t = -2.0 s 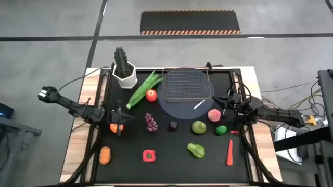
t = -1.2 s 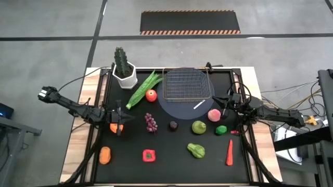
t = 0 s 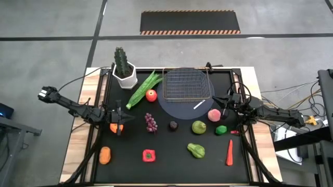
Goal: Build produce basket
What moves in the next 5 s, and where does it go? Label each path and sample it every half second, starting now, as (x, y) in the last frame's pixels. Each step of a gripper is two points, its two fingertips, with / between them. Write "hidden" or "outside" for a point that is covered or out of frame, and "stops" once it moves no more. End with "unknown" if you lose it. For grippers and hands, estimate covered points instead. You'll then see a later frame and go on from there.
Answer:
left gripper: (135, 117)/(135, 118) (135, 117)/(135, 118) (135, 115)/(135, 116) (129, 108)/(129, 110) (128, 108)/(128, 109) (130, 110)/(130, 111) (127, 107)/(127, 109) (128, 107)/(128, 109) (130, 109)/(130, 111) stops
right gripper: (212, 97)/(212, 98) (212, 97)/(212, 98) (212, 96)/(212, 97) (213, 95)/(213, 97) (217, 93)/(216, 95) (217, 94)/(217, 95) (212, 99)/(212, 101) (206, 109)/(207, 111) (202, 117)/(205, 123) (200, 118)/(205, 130) (198, 120)/(201, 132)

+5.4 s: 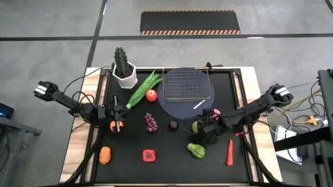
green pear: (199, 127) (194, 126) (189, 124) (185, 111) (180, 96) (176, 84) stops
left gripper: (131, 110)/(131, 111) (131, 110)/(131, 111) (131, 110)/(131, 111) (131, 110)/(131, 111) (131, 110)/(131, 111) (131, 110)/(131, 111) (131, 110)/(131, 111) (131, 110)/(131, 111) (131, 110)/(131, 111) (133, 111)/(133, 112) (138, 113)/(138, 114)
right gripper: (196, 121)/(198, 133) (192, 119)/(194, 131) (189, 118)/(190, 130) (184, 106)/(186, 117) (180, 92)/(183, 101) (176, 80)/(180, 88) (175, 79)/(180, 88) (173, 78)/(181, 87) (172, 84)/(178, 94) (173, 104)/(177, 116) (180, 121)/(185, 136)

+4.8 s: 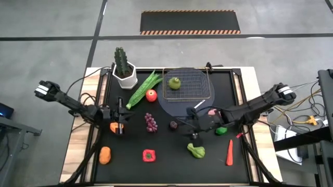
leafy green lettuce: (145, 89) (145, 89) (145, 89) (145, 89) (145, 89) (145, 89) (145, 88) (145, 88) (147, 88) (158, 89) (169, 89)
left gripper: (135, 112)/(135, 114) (144, 110)/(144, 112) (142, 107)/(143, 116) (140, 102)/(143, 112) (138, 97)/(143, 105) (137, 93)/(144, 100) (138, 93)/(143, 99) (138, 94)/(142, 99) (140, 95)/(144, 99) (149, 97)/(152, 102) (157, 99)/(160, 104)
right gripper: (176, 120)/(181, 135) (183, 124)/(188, 137) (186, 123)/(190, 137) (187, 123)/(190, 137) (187, 123)/(190, 137) (187, 123)/(190, 137) (187, 122)/(190, 137) (187, 122)/(190, 137) (187, 121)/(190, 135) (186, 115)/(188, 130) (185, 109)/(185, 124)

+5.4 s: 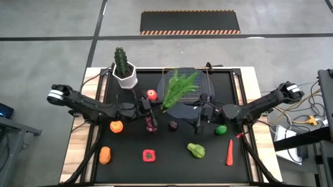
leafy green lettuce: (177, 90) (182, 88) (185, 89) (185, 90) (184, 92) (187, 86) (194, 75) (200, 71) (200, 70) (198, 70) (196, 70)
left gripper: (164, 101)/(166, 106) (171, 105)/(172, 111) (171, 105)/(173, 111) (172, 105)/(174, 111) (171, 103)/(174, 112) (168, 100)/(171, 111) (164, 97)/(168, 108) stops
right gripper: (184, 104)/(183, 119) (185, 95)/(180, 108) (187, 93)/(179, 103) (186, 97)/(178, 103) (183, 99)/(179, 102) (186, 92)/(183, 95) (193, 82)/(190, 86) (198, 81)/(196, 85) (199, 81)/(197, 87) (199, 82)/(197, 90) (199, 83)/(198, 92)

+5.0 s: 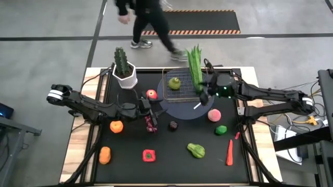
red apple: (151, 96) (151, 96) (151, 96) (151, 96) (151, 96) (151, 96) (154, 97) (165, 102) (184, 89) (189, 87) (190, 90)
left gripper: (164, 99)/(168, 109) (159, 95)/(162, 105) (154, 91)/(157, 100) (152, 90)/(153, 100) (151, 90)/(152, 101) (151, 91)/(152, 101) (154, 92)/(154, 102) (164, 96)/(164, 107) (183, 83)/(183, 94) (189, 80)/(188, 92) (190, 81)/(188, 93)
right gripper: (199, 83)/(198, 92) (198, 89)/(197, 102) (197, 94)/(196, 113) (196, 96)/(195, 117) (196, 97)/(195, 118) (196, 97)/(195, 118) (197, 97)/(196, 118) (203, 98)/(198, 117) (209, 100)/(201, 116) stops

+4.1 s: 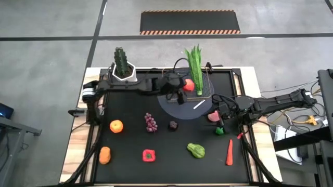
red apple: (188, 85) (190, 88) (191, 91) stops
left gripper: (187, 80)/(187, 91) (189, 80)/(188, 92) (191, 81)/(189, 94) (191, 78)/(189, 91) (186, 96)/(185, 110) (183, 103)/(183, 117) (182, 107)/(180, 120) (181, 111)/(178, 124) (173, 116)/(171, 133) (168, 117)/(164, 137) (168, 117)/(164, 136)
right gripper: (211, 101)/(201, 116) (211, 101)/(201, 116) (211, 101)/(201, 116) (210, 100)/(201, 116) (207, 99)/(200, 116) (204, 110)/(199, 126) (201, 124)/(197, 139) (198, 138)/(196, 151) (197, 145)/(191, 153) (196, 145)/(190, 154) (193, 143)/(189, 153)

